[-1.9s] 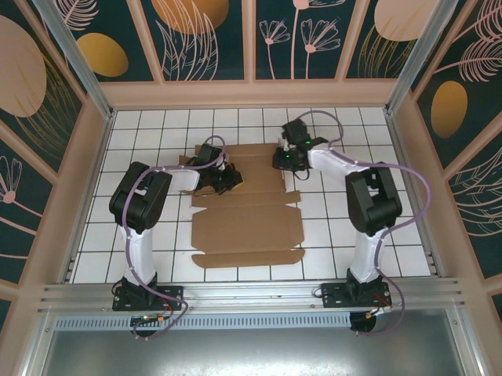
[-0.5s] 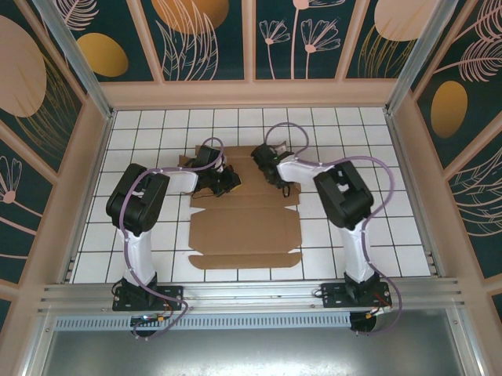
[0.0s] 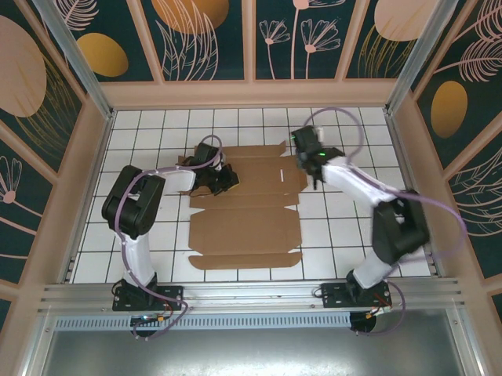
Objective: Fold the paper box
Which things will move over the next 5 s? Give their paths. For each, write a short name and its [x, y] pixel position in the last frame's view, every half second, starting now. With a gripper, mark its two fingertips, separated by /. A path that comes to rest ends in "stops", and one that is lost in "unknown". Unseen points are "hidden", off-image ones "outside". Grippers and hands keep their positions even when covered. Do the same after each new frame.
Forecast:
robot's left gripper: [238, 182]/[238, 182] [232, 189]/[232, 189] [230, 199]/[230, 199] [230, 199]/[230, 199] [237, 198]/[238, 198] [212, 157]/[217, 153] [196, 149]/[207, 142] [194, 146]/[206, 141] [203, 148]/[213, 142] [219, 149]/[228, 144] [197, 139]/[205, 132]
robot's right gripper: [305, 157]/[319, 156] [288, 190]/[302, 192] [284, 196]/[297, 199] [265, 194]/[277, 195] [274, 170]/[288, 170] [262, 177]/[282, 173] [249, 188]/[268, 181] stops

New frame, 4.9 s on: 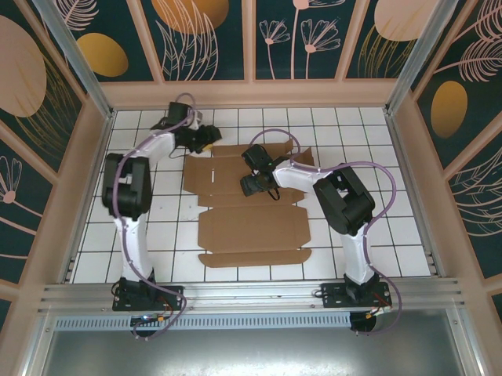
robot's left gripper: [211, 144]/[220, 138] [182, 170]/[191, 163] [196, 176]/[202, 171] [204, 171]/[205, 170] [224, 167]/[231, 166] [225, 161]/[235, 160] [186, 166]/[197, 163] [187, 169]/[196, 166] [194, 169]/[194, 169] [194, 166]/[204, 165] [193, 183]/[207, 178]

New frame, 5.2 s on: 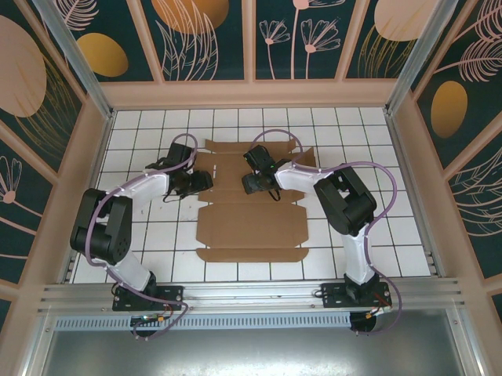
brown cardboard box: [253, 201] [253, 201] [253, 201] [253, 201] [253, 200] [251, 195] [249, 193] [248, 190] [247, 190] [246, 190] [240, 193]
robot's left gripper: [195, 189]/[209, 184] [201, 195]/[214, 190] [222, 193]/[233, 188] [224, 166]/[234, 162] [238, 197]/[238, 197] [234, 187]/[234, 187] [239, 173]/[239, 173] [221, 186]/[221, 185] [223, 185]/[223, 185] [223, 187]/[223, 186] [224, 199]/[224, 199]
robot's right gripper: [250, 186]/[266, 180] [250, 186]/[266, 180] [250, 186]/[266, 180] [252, 185]/[268, 181] [263, 166]/[271, 166] [270, 176]/[277, 176] [263, 208]/[273, 207] [297, 187]/[313, 194] [296, 195]/[311, 204] [291, 200]/[299, 206] [292, 195]/[296, 195]

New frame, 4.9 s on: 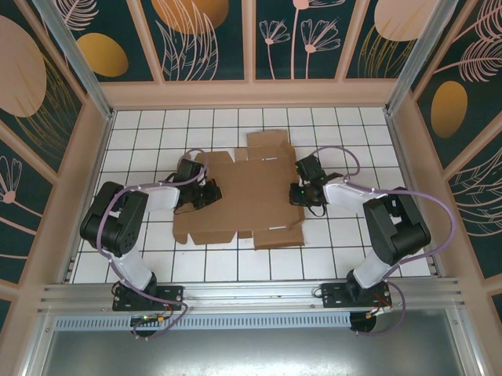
brown cardboard box: [242, 193] [235, 190] [230, 190] [231, 190] [233, 192] [234, 193] [232, 193] [232, 192] [236, 189] [238, 186] [237, 180]
robot's left gripper: [221, 196]/[221, 196] [234, 204]/[234, 203] [233, 159]/[243, 153] [244, 144]/[256, 135] [249, 141]/[257, 134] [254, 139]/[254, 139] [249, 144]/[249, 144] [246, 142]/[247, 142] [234, 145]/[234, 145] [220, 152]/[220, 151] [220, 144]/[220, 143]
robot's right gripper: [293, 199]/[297, 199] [285, 182]/[288, 181] [283, 171]/[283, 170] [278, 163]/[278, 163] [276, 163]/[277, 163] [272, 165]/[281, 156] [241, 177]/[249, 169] [238, 226]/[238, 226] [249, 217]/[249, 217] [265, 209]/[268, 206] [250, 199]/[251, 199]

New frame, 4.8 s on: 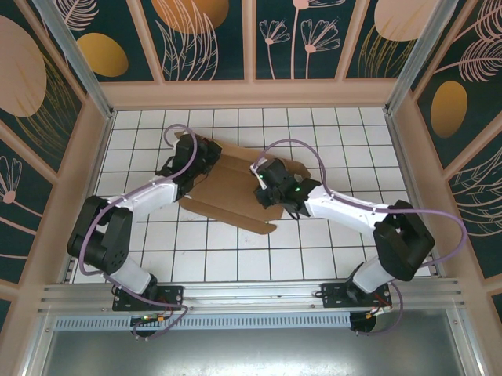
brown cardboard box: [238, 180] [237, 179] [238, 182] [237, 189] stops
robot's right gripper: [261, 190]/[264, 188] [250, 212]/[250, 212] [262, 219]/[262, 219] [262, 213]/[270, 210] [276, 139]/[290, 142] [270, 151]/[284, 156] [266, 150]/[272, 154] [288, 165]/[293, 167] [284, 174]/[284, 174] [296, 164]/[296, 164] [289, 171]/[290, 171]

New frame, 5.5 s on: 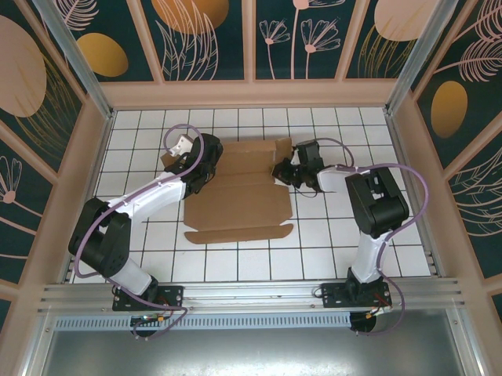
brown cardboard box: [235, 190] [235, 190] [235, 190] [235, 190] [234, 192] [231, 196] [227, 201] [224, 206] [223, 210] stops
robot's left gripper: [210, 150]/[210, 150] [209, 151]/[209, 151] [210, 150]/[210, 150] [212, 150]/[212, 150] [211, 150]/[211, 150] [211, 152]/[211, 152] [210, 153]/[210, 153] [207, 158]/[207, 158] stops
robot's right gripper: [273, 173]/[274, 174] [278, 172]/[280, 173] [322, 153]/[323, 153] [298, 158]/[303, 156] [279, 164]/[284, 160] [277, 169]/[280, 166] [273, 180]/[277, 174] [276, 176]/[278, 172] [282, 181]/[286, 178] [280, 192]/[285, 187] [272, 193]/[282, 185]

